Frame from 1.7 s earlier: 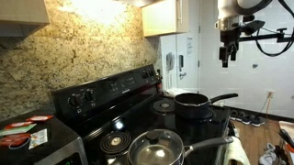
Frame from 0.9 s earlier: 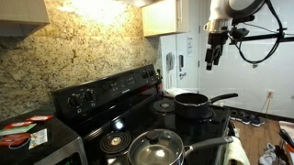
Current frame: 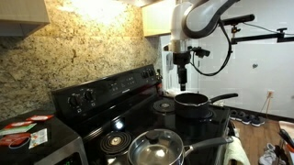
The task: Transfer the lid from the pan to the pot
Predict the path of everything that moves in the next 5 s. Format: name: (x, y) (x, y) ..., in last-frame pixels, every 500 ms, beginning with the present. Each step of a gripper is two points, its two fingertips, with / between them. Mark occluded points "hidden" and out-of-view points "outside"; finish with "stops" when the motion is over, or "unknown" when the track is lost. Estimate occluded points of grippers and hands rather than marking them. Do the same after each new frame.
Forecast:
gripper: (181, 84)/(183, 90) (171, 99)/(174, 107) (164, 104)/(168, 113) (165, 108)/(170, 117) (158, 120)/(167, 131) (151, 131)/(162, 143) (148, 139)/(158, 148) (148, 141)/(156, 148) (146, 137)/(158, 149) (149, 135)/(161, 146) (151, 135)/(158, 142)

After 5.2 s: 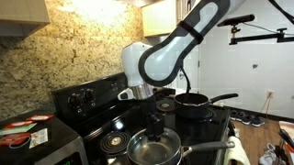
glass lid with black knob: (154, 145) (153, 140) (160, 124) (167, 107) (174, 95) (177, 97) (183, 92) (187, 90) (191, 92) (190, 94) (191, 95)
gripper: (151, 134)/(158, 141) (151, 128)/(157, 134) (155, 115)/(159, 120) (166, 99)/(168, 103) (175, 84)/(176, 88) (179, 88)/(178, 92) (185, 85)/(183, 88) (190, 84)/(187, 86) (195, 86)/(190, 88) (193, 87)/(189, 90) (193, 90)/(189, 92)

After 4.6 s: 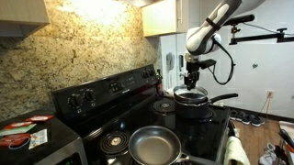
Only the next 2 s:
glass lid with black knob: (190, 94) (191, 96) (192, 97) (194, 100) (194, 100)
gripper: (193, 88)/(189, 90) (193, 90)/(189, 93) (194, 91)/(189, 93) (196, 95)/(192, 97) (197, 93)/(190, 97)

